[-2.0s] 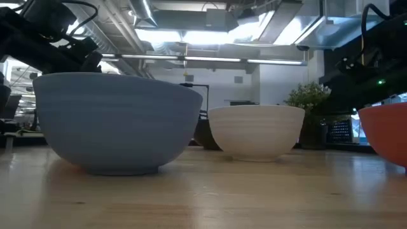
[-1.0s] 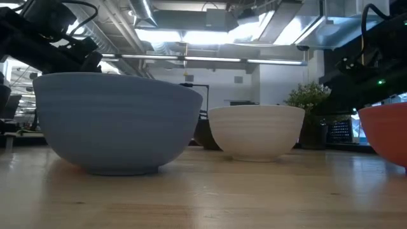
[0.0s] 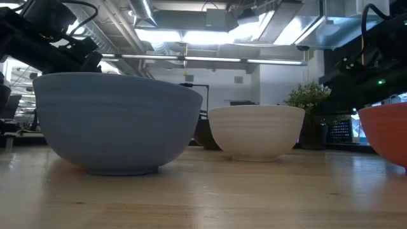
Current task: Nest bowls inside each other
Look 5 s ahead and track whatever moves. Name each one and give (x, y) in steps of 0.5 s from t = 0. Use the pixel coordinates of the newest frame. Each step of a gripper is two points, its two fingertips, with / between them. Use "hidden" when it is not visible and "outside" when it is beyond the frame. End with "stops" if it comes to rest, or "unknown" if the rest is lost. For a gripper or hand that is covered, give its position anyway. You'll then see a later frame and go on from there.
robot's right gripper: (311, 112)/(314, 113) (311, 112)/(314, 113) (311, 112)/(314, 113) (311, 112)/(314, 113) (311, 112)/(314, 113) (311, 112)/(314, 113) (311, 112)/(314, 113) (303, 97)/(306, 98) (314, 44)/(312, 50) (356, 47)/(350, 60) (385, 66)/(377, 78)

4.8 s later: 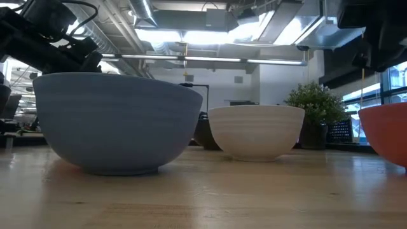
orange bowl: (389, 134) (389, 134) (389, 134) (389, 134) (389, 134) (389, 134) (389, 134) (388, 134) (387, 134) (360, 110) (310, 63)
robot's right gripper: (386, 52)/(376, 66) (382, 81)/(376, 90) (394, 102)/(381, 110) (392, 103)/(379, 111) (394, 97)/(381, 108) (394, 98)/(382, 109) (387, 103)/(377, 110) (394, 125)/(383, 130) (393, 131)/(391, 131) (361, 106)/(361, 106) (294, 78)/(294, 78)

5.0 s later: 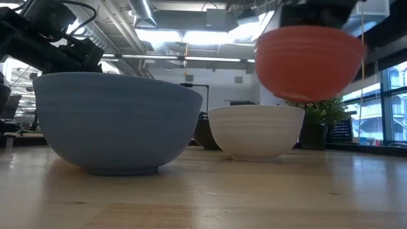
orange bowl: (310, 63) (285, 73) (260, 83) (239, 96) (236, 119) (235, 123) stops
white bowl: (256, 132) (250, 132) (244, 131) (239, 131) (235, 132) stops
robot's left gripper: (117, 96)/(120, 95) (117, 97)/(120, 95) (117, 97)/(119, 95) (116, 99)/(118, 98) (116, 99)/(118, 98) (115, 100)/(117, 99) (114, 102)/(116, 101) (111, 105)/(114, 104) stops
robot's right gripper: (294, 78)/(294, 78) (253, 79)/(253, 79) (239, 87)/(239, 87) (225, 96)/(224, 99) (222, 93)/(222, 98) (212, 71)/(212, 76) (213, 100)/(214, 103) (209, 108)/(210, 112) (208, 112)/(209, 116) (208, 114)/(209, 118) (207, 120)/(208, 123)

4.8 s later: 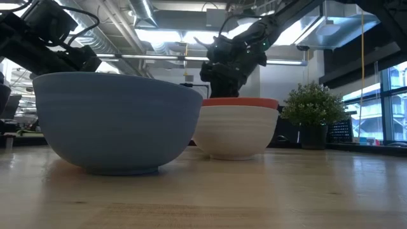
black bowl: hidden hidden hidden hidden (207, 100) (203, 73) (209, 57) (223, 47) (237, 43) (240, 61) (239, 63)
robot's right gripper: (205, 115)/(206, 119) (206, 124)/(207, 127) (206, 124)/(206, 124) (209, 116)/(209, 116) (202, 86)/(202, 86) (203, 56)/(203, 56) (213, 40)/(213, 40) (224, 28)/(224, 28) (243, 18)/(243, 19) (249, 32)/(249, 32) (251, 41)/(250, 42)

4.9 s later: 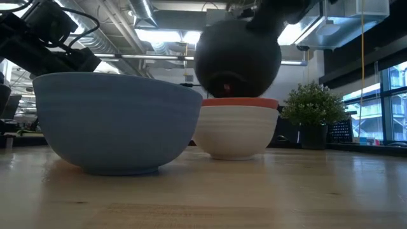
orange bowl: (235, 123) (240, 123) (248, 123) (253, 123) (250, 125) stops
white bowl: (235, 132) (240, 132) (248, 132) (253, 133) (249, 133) stops
black bowl: (238, 60) (244, 75) (251, 89) (253, 102) (250, 113) stops
robot's left gripper: (110, 108)/(113, 106) (110, 108)/(113, 106) (110, 108)/(113, 106) (110, 108)/(113, 106) (110, 108)/(113, 106) (110, 108)/(113, 106) (111, 109)/(113, 107) (118, 92)/(120, 90) (104, 53)/(108, 47) (82, 74)/(84, 70) (81, 92)/(85, 90)
robot's right gripper: (250, 31)/(249, 33) (256, 60)/(256, 60) (259, 67)/(259, 68) (265, 86)/(265, 86) (259, 93)/(255, 97) (252, 78)/(247, 88) (220, 23)/(217, 34) (230, 40)/(226, 48) (229, 50)/(227, 57) (215, 40)/(216, 48) (216, 39)/(216, 47)

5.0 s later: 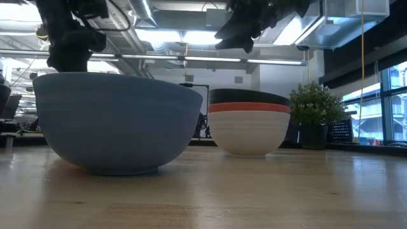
red bowl: hidden hidden hidden hidden hidden hidden hidden hidden hidden (238, 51) (248, 58)
robot's left gripper: (81, 92)/(85, 90) (91, 104)/(96, 102) (92, 116)/(96, 115) (92, 118)/(95, 118) (94, 118)/(94, 118) (102, 116)/(102, 116) (131, 85)/(131, 85) (175, 64)/(175, 64) (209, 56)/(209, 56) (226, 63)/(226, 63) (231, 67)/(231, 67)
robot's right gripper: (216, 39)/(216, 47) (216, 38)/(216, 46) (216, 36)/(216, 45) (216, 36)/(216, 44) (216, 36)/(216, 44) (219, 38)/(218, 46) (250, 38)/(250, 45) (274, 48)/(274, 52) (289, 57)/(289, 62) (295, 55)/(294, 60) (295, 56)/(294, 60)

